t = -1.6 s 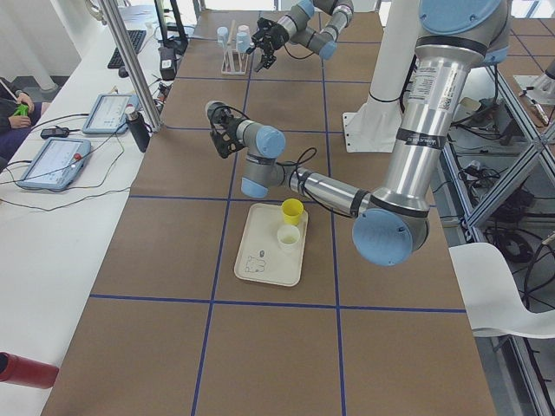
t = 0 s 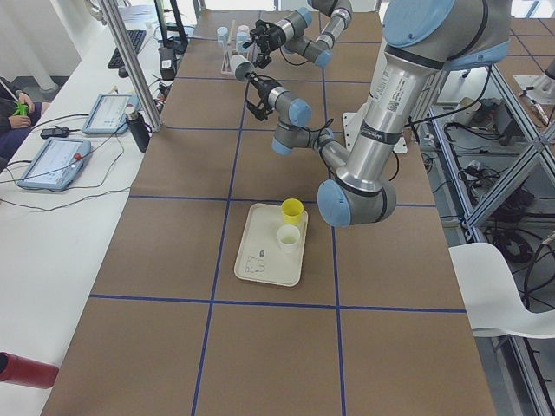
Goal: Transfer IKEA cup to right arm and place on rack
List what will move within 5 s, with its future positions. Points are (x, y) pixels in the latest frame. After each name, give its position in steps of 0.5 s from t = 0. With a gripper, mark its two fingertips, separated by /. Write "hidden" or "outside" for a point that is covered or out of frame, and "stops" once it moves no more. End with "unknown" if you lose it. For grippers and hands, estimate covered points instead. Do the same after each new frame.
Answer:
grey cup: (240, 66) (244, 64) (248, 61) (249, 60) (250, 60) (251, 59) (247, 55) (235, 49) (218, 45) (205, 26) (207, 23)
robot's left gripper: (247, 76)/(247, 76) (249, 72)/(249, 72) (254, 70)/(253, 69) (256, 69)/(255, 68) (257, 68)/(256, 67) (257, 67)/(257, 66) (261, 72)/(253, 63) (262, 75)/(253, 57) (253, 79)/(246, 56) (251, 84)/(247, 60) (251, 85)/(247, 61)
robot's right gripper: (244, 50)/(250, 69) (244, 50)/(250, 69) (244, 50)/(249, 69) (244, 49)/(250, 69) (244, 49)/(249, 68) (243, 53)/(247, 67) (241, 50)/(245, 65) (229, 44)/(232, 57) (213, 41)/(217, 45) (201, 27)/(206, 24) (200, 26)/(204, 21)

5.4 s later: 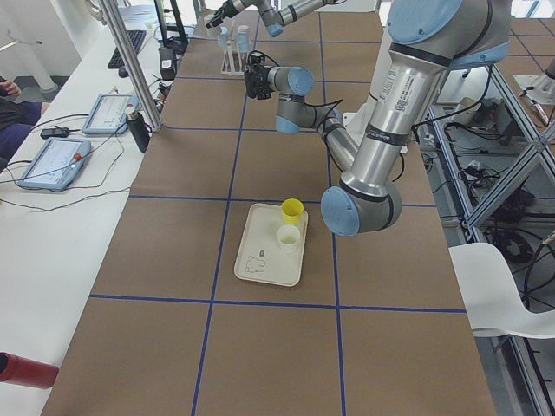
grey cup: (211, 22) (215, 26) (220, 30) (222, 33) stops
robot's left gripper: (252, 89)/(248, 64) (252, 90)/(248, 66) (253, 90)/(248, 66) (253, 90)/(249, 66) (254, 89)/(249, 65) (254, 88)/(249, 64) (254, 89)/(250, 65) (254, 89)/(250, 65) (256, 98)/(254, 73) (250, 127)/(253, 103) (254, 178)/(263, 155)
robot's right gripper: (208, 28)/(210, 22) (216, 31)/(217, 25) (219, 34)/(220, 29) (218, 38)/(219, 32) (219, 37)/(220, 31) (220, 32)/(221, 26) (220, 31)/(221, 23) (220, 30)/(222, 22) (221, 29)/(221, 21) (223, 19)/(223, 14) (224, 23)/(227, 22)

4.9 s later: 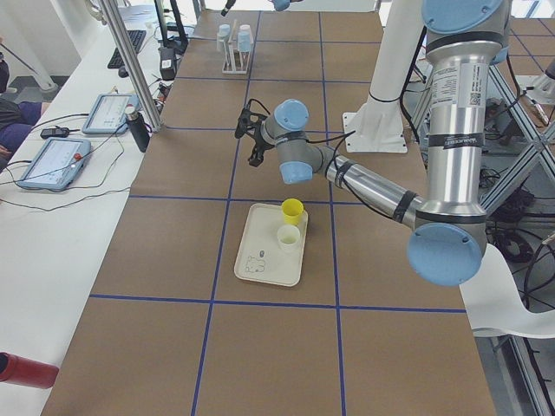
pale cream cup: (288, 237) (288, 237) (288, 237) (288, 237) (288, 237) (288, 237) (288, 237) (280, 232) (270, 225) (260, 218) (239, 173)
robot's left gripper: (251, 163)/(258, 139) (261, 210)/(274, 190) (267, 239)/(281, 219) (269, 254)/(284, 236) (270, 256)/(285, 237) (269, 255)/(284, 236) (271, 254)/(285, 237) (277, 247)/(281, 243) (282, 242)/(283, 241) (257, 232)/(257, 231) (224, 182)/(225, 182)
robot's right gripper: (224, 18)/(225, 15) (228, 32)/(232, 35) (231, 36)/(236, 40) stops

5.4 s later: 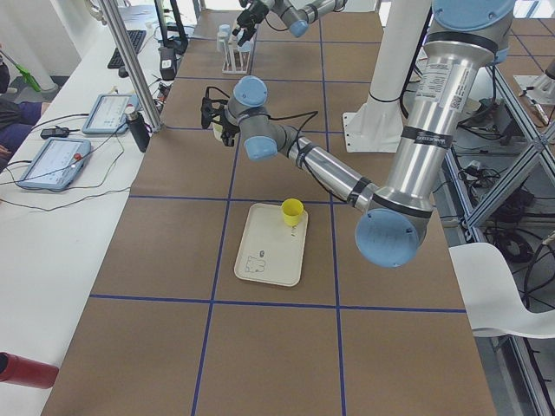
pale cream cup: (221, 130) (226, 102) (233, 83) (242, 71) (249, 62) (252, 61) (256, 60) (255, 58) (250, 55) (245, 52) (241, 48)
robot's left gripper: (223, 139)/(223, 138) (230, 112)/(230, 111) (237, 88)/(237, 87) (248, 73)/(248, 72) (254, 71)/(254, 71) (260, 70)/(259, 70) (262, 68)/(262, 67) (262, 67)/(262, 66) (263, 69)/(260, 63) (263, 74)/(257, 59) (254, 92)/(250, 72)
robot's right gripper: (234, 37)/(239, 47) (239, 40)/(244, 53) (246, 42)/(250, 59) (248, 43)/(252, 62) (249, 44)/(253, 63) (250, 47)/(254, 66) (250, 48)/(255, 67) (251, 50)/(255, 67) (250, 52)/(254, 66) (242, 44)/(246, 58) (233, 47)/(236, 55)

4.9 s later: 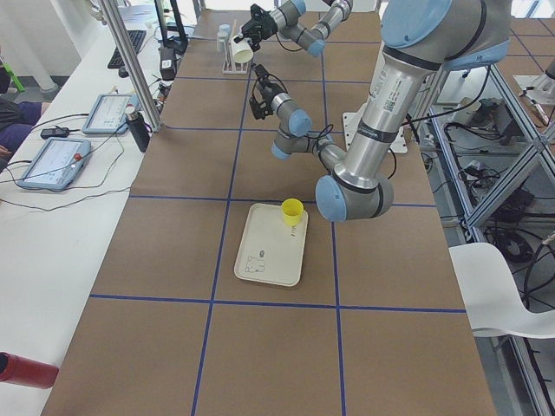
pale cream cup: (242, 50) (237, 44) (232, 37) (236, 31) (240, 25) (239, 29) (239, 32) (241, 42) (243, 49) stops
robot's left gripper: (257, 84)/(253, 65) (243, 116)/(241, 93) (228, 159)/(232, 133) (235, 189)/(243, 163) (239, 195)/(246, 168) (238, 195)/(246, 169) (238, 195)/(246, 168) (238, 194)/(245, 168) (240, 195)/(247, 169) (247, 193)/(253, 168) (234, 193)/(242, 169)
robot's right gripper: (235, 44)/(238, 55) (230, 49)/(233, 52) (229, 39)/(231, 35) (235, 31)/(237, 24) (239, 32)/(240, 24) (239, 35)/(240, 28) (237, 39)/(238, 31) (237, 41)/(238, 33) (240, 41)/(241, 32) (243, 36)/(243, 28) (245, 31)/(245, 25)

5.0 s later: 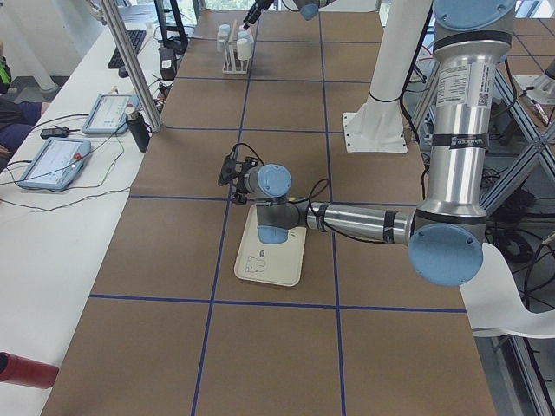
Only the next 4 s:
yellow cup: hidden hidden (292, 211) (292, 211) (292, 211) (292, 211) (293, 210) (282, 197) (257, 168)
robot's left gripper: (234, 193)/(242, 169) (235, 203)/(244, 180) (263, 228)/(273, 207) (281, 230)/(290, 208) (286, 230)/(296, 208) (291, 226)/(297, 212) (291, 221)/(293, 215) (285, 213)/(286, 213) (259, 182)/(259, 181)

